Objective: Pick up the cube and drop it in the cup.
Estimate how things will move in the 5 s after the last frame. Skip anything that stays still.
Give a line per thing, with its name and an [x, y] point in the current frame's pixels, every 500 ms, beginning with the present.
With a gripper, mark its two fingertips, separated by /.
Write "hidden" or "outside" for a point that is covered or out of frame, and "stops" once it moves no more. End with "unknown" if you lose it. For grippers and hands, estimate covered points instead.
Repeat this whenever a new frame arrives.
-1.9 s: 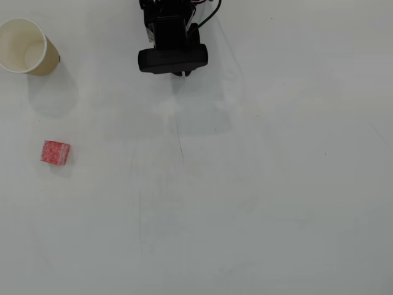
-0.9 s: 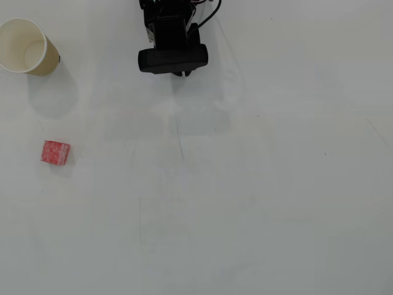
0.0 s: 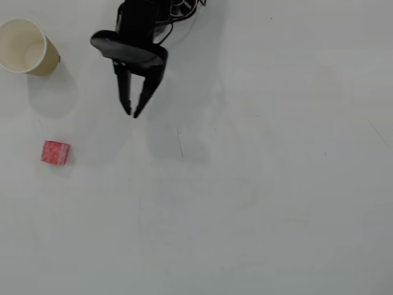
red cube: [55, 152] [55, 152] [55, 152] [55, 152] [55, 152] [55, 152] [55, 152] [55, 152] [55, 152] [50, 152] [44, 150]
gripper: [133, 118]/[133, 118] [96, 104]/[96, 104] [87, 98]/[87, 98] [93, 105]/[65, 87] [94, 113]/[59, 91] [78, 129]/[43, 107] [69, 152]/[33, 131] [69, 160]/[33, 139] [63, 164]/[28, 142] [55, 161]/[22, 138] [48, 159]/[15, 135]

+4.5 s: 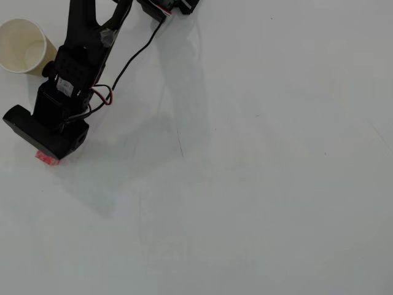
red cube: [50, 152] [44, 150] [43, 150] [42, 149] [41, 148] [40, 147] [40, 148] [37, 150] [39, 144] [47, 130] [50, 112]
gripper: [55, 161]/[22, 138] [48, 159]/[15, 135] [47, 159]/[18, 138] [46, 159]/[33, 150] [46, 158]/[30, 145] [45, 157]/[29, 144] [45, 157]/[35, 149] [44, 158]/[33, 150] [42, 160]/[31, 152] [49, 147]/[37, 139] [53, 131]/[40, 122]

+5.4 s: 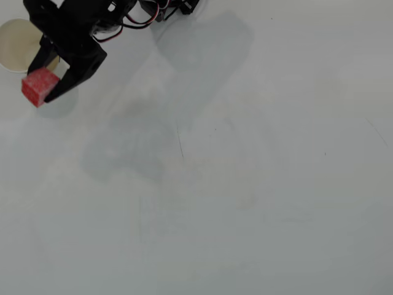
red cube: [41, 87] [20, 43] [19, 37] [19, 30] [21, 32] [23, 39] [25, 45] [23, 46] [21, 47] [27, 50] [32, 52]
gripper: [39, 103]/[27, 93] [13, 59]/[4, 47] outside [8, 39]/[2, 26] [18, 46]/[12, 33] [22, 53]/[15, 41] [22, 60]/[15, 48] [19, 61]/[12, 49] [19, 61]/[12, 49] [12, 62]/[2, 44] [12, 61]/outside

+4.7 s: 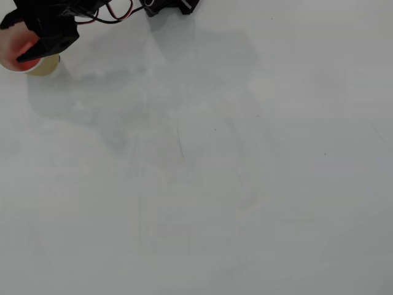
gripper: [12, 61]/outside [11, 60]/outside [8, 59]/outside [2, 55]/[2, 55] [27, 95]/[27, 95] [98, 124]/[98, 124] [145, 115]/[145, 115] [168, 94]/[168, 94] [178, 78]/[178, 78] stops

